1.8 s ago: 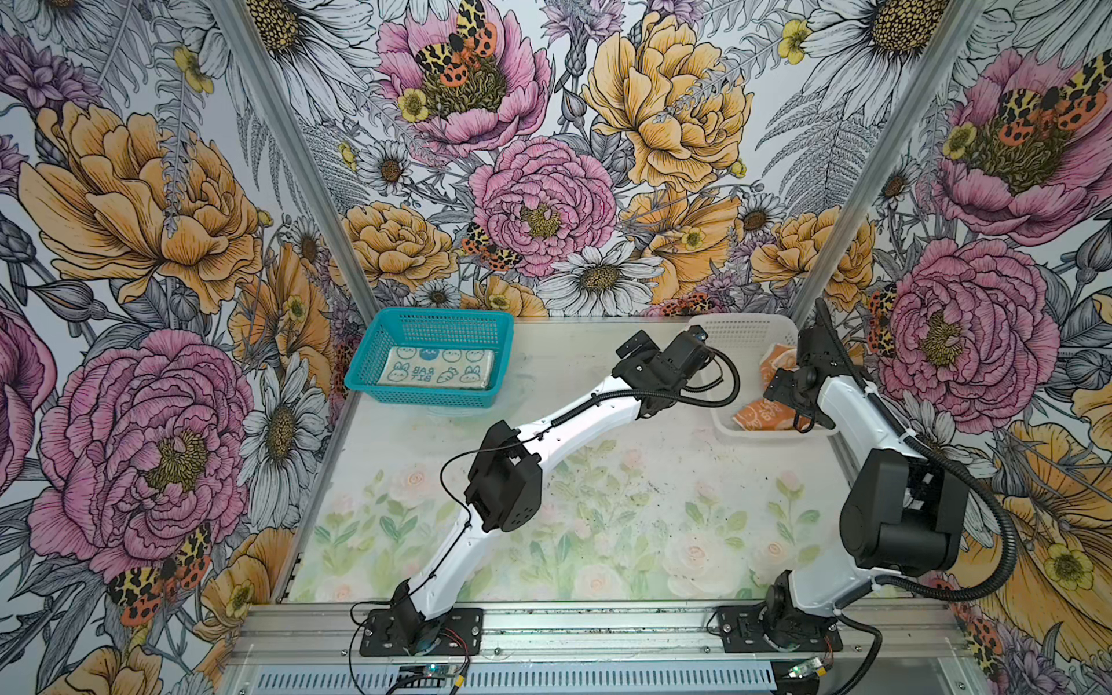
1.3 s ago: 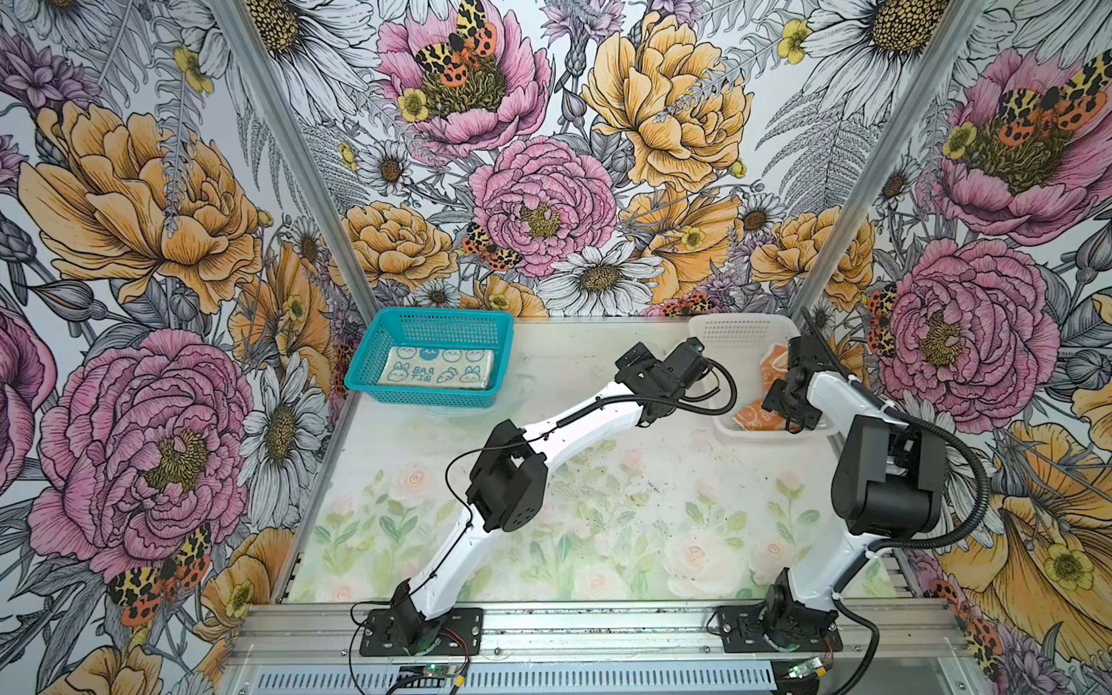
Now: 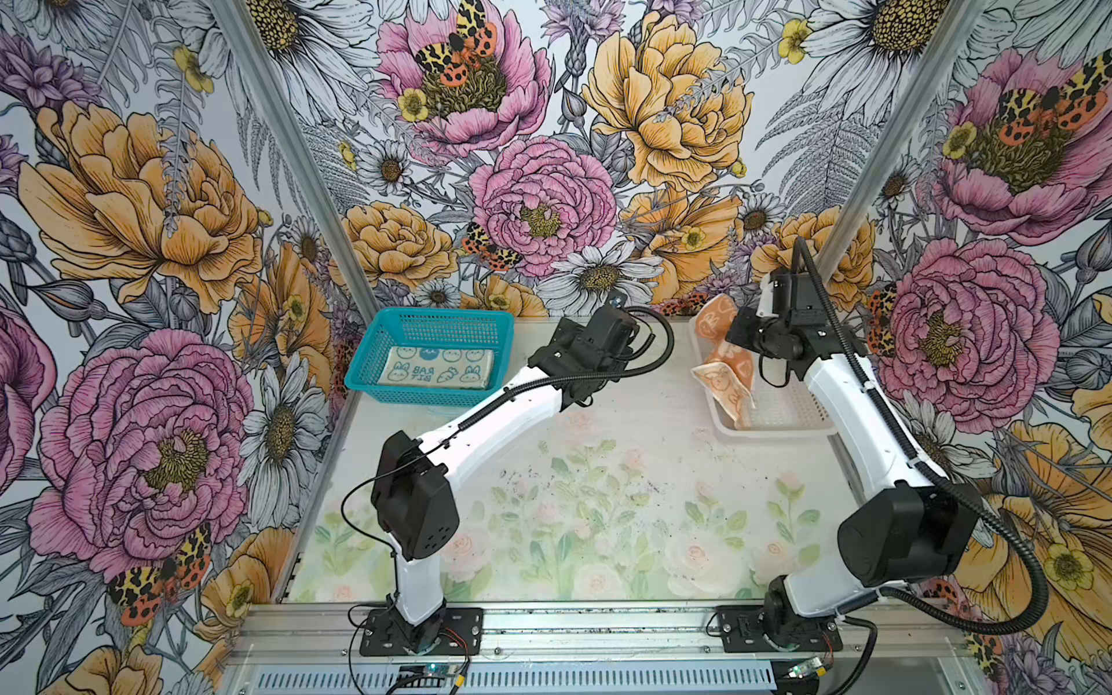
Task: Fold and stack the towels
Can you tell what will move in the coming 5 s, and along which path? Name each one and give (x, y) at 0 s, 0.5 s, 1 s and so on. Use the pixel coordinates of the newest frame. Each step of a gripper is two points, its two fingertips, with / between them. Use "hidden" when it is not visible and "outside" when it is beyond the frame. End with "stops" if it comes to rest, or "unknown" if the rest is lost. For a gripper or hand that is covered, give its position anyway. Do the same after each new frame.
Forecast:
orange patterned towel: (725, 361) (622, 367) (599, 403) (591, 414) (591, 412) (591, 412) (612, 419) (625, 424) stops
left gripper: (636, 354)/(625, 344) (532, 374)/(523, 365) (542, 391)/(535, 379) (551, 401)/(546, 387) (518, 400)/(513, 386) (516, 405)/(511, 391) (543, 410)/(538, 393) (564, 416)/(560, 397) (566, 417)/(563, 398) (574, 428)/(572, 411) (581, 444)/(582, 432)
right gripper: (728, 339)/(731, 330) (608, 320)/(608, 311) (630, 370)/(630, 362) (617, 400)/(619, 379) (551, 445)/(554, 424) (551, 445)/(554, 431) (607, 453)/(610, 443) (650, 474)/(652, 463) stops

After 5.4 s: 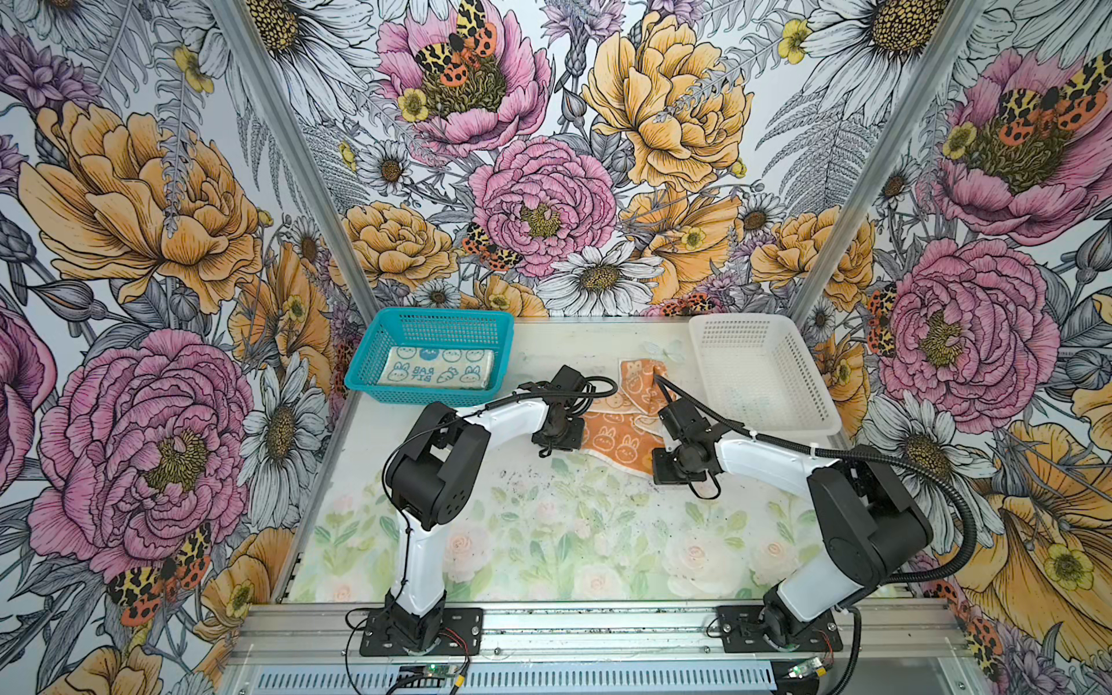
orange patterned towel: (624, 424) (619, 395) (606, 409) (591, 434) (578, 456) (577, 470) (575, 473) (580, 450) stops
left gripper: (579, 443)/(580, 436) (567, 384)/(567, 377) (558, 372)/(558, 365) (550, 372)/(549, 365) (541, 381)/(539, 374) (526, 428)/(524, 421) (524, 473)/(523, 466) (537, 457)/(535, 450) (536, 464)/(535, 457) (536, 471)/(534, 464) (535, 478)/(533, 471)
right gripper: (653, 478)/(653, 469) (648, 404)/(648, 395) (642, 381)/(643, 373) (637, 371)/(638, 364) (632, 376)/(634, 369) (629, 442)/(631, 435) (623, 477)/(625, 471) (622, 457)/(624, 450) (625, 463)/(627, 456) (629, 470)/(631, 463) (632, 476)/(634, 469)

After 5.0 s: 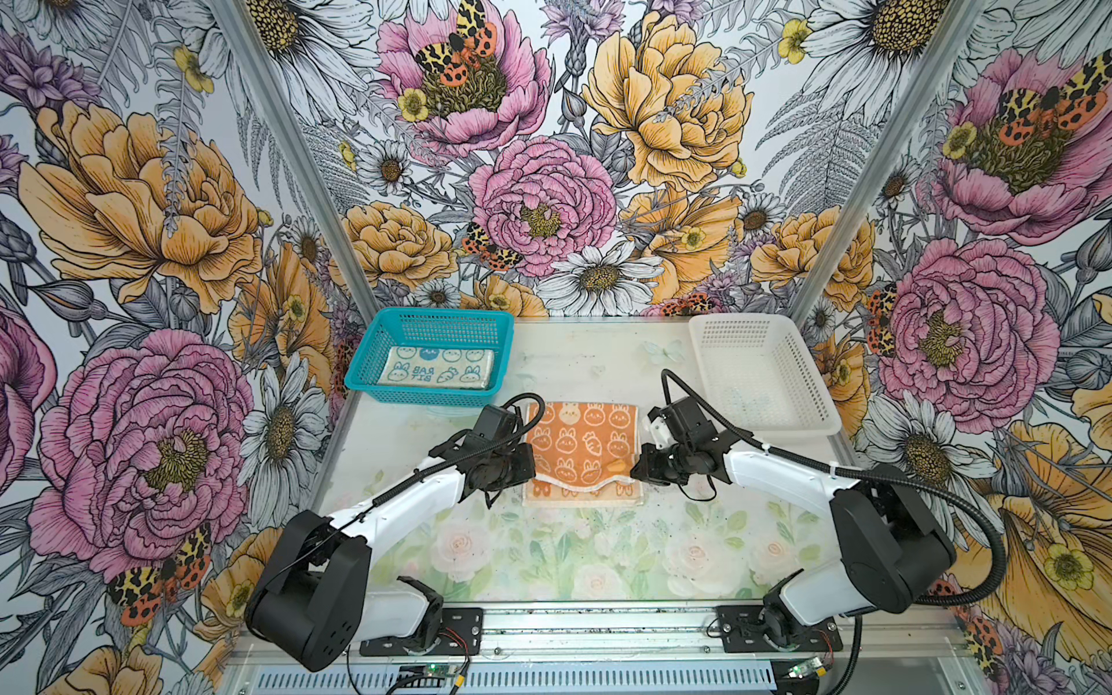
orange patterned towel: (584, 452) (586, 453) (584, 455) (584, 457) (584, 457) (584, 457) (584, 457) (599, 456) (610, 455) stops
left gripper: (535, 478)/(533, 471) (537, 497)/(535, 490) (539, 504)/(537, 495) (553, 493)/(546, 473) (559, 422)/(551, 401) (579, 419)/(570, 400) (579, 423)/(571, 404) (594, 432)/(589, 412) (589, 429)/(583, 415) (562, 418)/(555, 414) (558, 422)/(553, 417)
right gripper: (632, 476)/(634, 469) (645, 493)/(646, 487) (643, 499)/(646, 490) (632, 493)/(643, 473) (627, 407)/(641, 387) (624, 412)/(634, 393) (625, 412)/(634, 397) (635, 405)/(641, 396) stops

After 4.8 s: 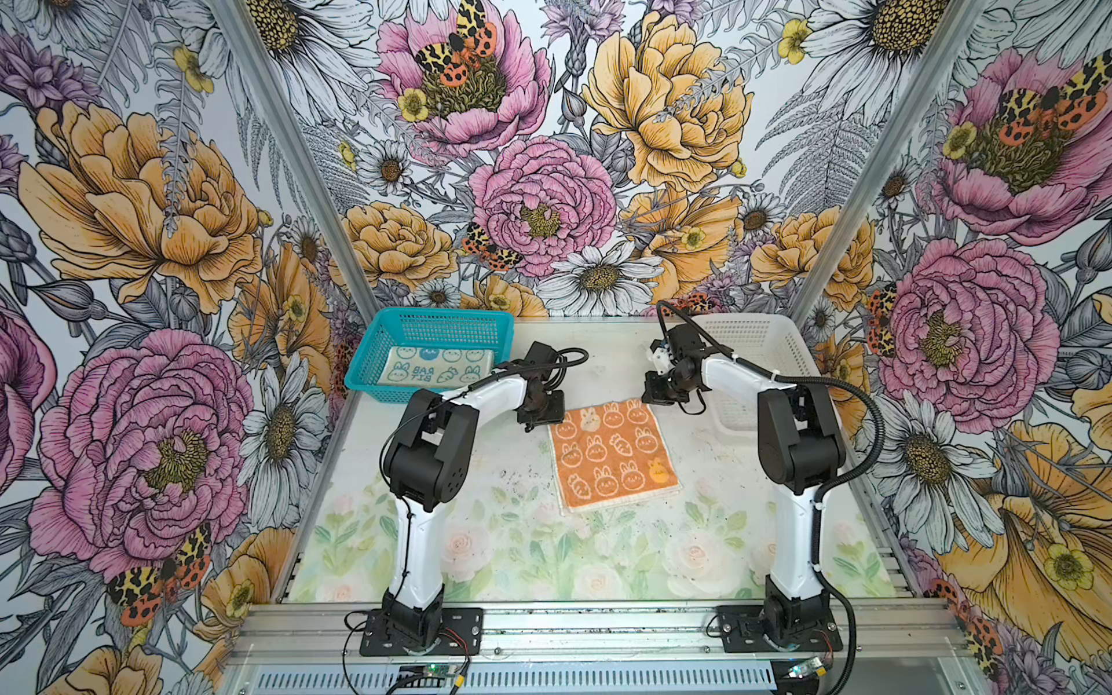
left gripper: (559, 422)/(554, 417) (557, 423)/(552, 418) (556, 424)/(551, 419) (555, 422)/(550, 416) (556, 422)/(551, 416) (558, 424)/(554, 417) (556, 452)/(556, 445) (556, 448)/(556, 441) (554, 488)/(554, 481) (565, 492)/(565, 485) (563, 500)/(563, 488)
right gripper: (641, 400)/(645, 394) (641, 400)/(645, 394) (640, 400)/(643, 394) (641, 403)/(644, 398) (645, 407)/(649, 402) (652, 410)/(655, 405) (653, 433)/(657, 427) (655, 429)/(659, 424) (659, 469)/(662, 462) (660, 464)/(664, 457) (657, 474)/(664, 462)

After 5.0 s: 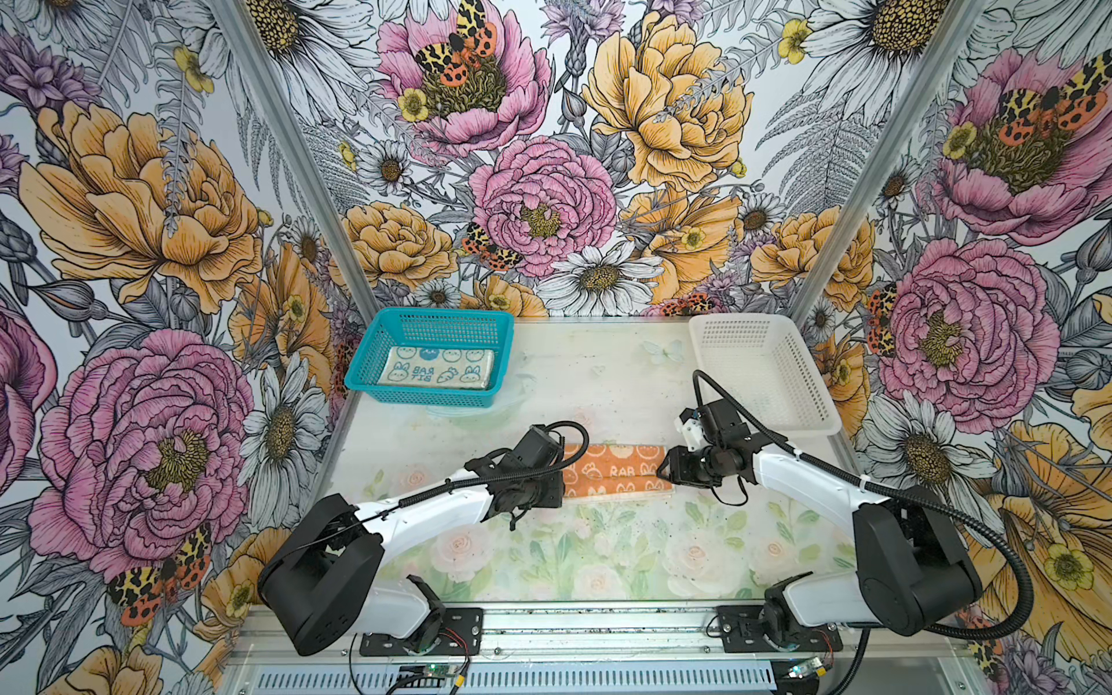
orange patterned towel: (612, 471) (612, 473) (611, 473) (610, 473) (610, 473) (610, 473) (608, 473) (585, 454) (531, 397) (488, 354) (463, 358)
left gripper: (563, 500)/(563, 488) (584, 462)/(591, 440) (580, 463)/(582, 440) (576, 464)/(573, 441) (575, 471)/(572, 447) (576, 483)/(578, 459) (574, 485)/(579, 469) (557, 456)/(562, 448) (513, 387)/(519, 382) (465, 348)/(472, 344) (435, 358)/(442, 355)
right gripper: (657, 474)/(664, 462) (624, 452)/(643, 436) (628, 458)/(646, 441) (633, 465)/(648, 447) (637, 471)/(650, 451) (637, 473)/(649, 454) (635, 473)/(647, 455) (629, 461)/(643, 444) (610, 435)/(626, 418) (583, 417)/(601, 400) (570, 412)/(588, 394)

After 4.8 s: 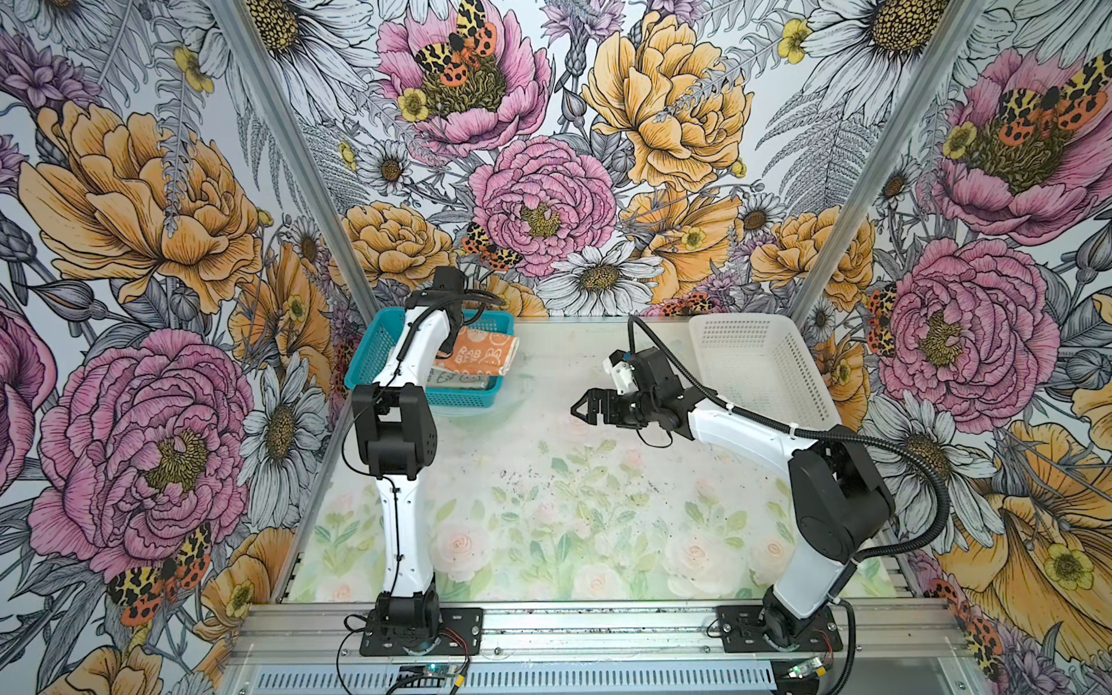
orange patterned towel: (473, 353) (448, 365) stops
white plastic basket: (761, 374) (761, 374) (761, 374) (761, 374) (761, 374) (749, 363) (675, 347) (651, 350) (642, 351) stops
left gripper: (440, 351)/(447, 348) (427, 368)/(436, 367) (423, 358)/(440, 356) (466, 353)/(487, 346) (587, 377)/(582, 361) (580, 391)/(575, 375) (546, 399)/(542, 381) (528, 408)/(525, 389) (523, 412)/(520, 392) (507, 413)/(501, 392) (502, 414)/(497, 393)
right gripper: (572, 412)/(589, 394) (568, 414)/(586, 394) (594, 400)/(610, 383) (688, 372)/(697, 351) (693, 403)/(697, 381) (678, 393)/(678, 375) (611, 377)/(613, 361) (584, 375)/(587, 357) (572, 364)/(578, 343) (618, 356)/(625, 335) (646, 373)/(650, 352)

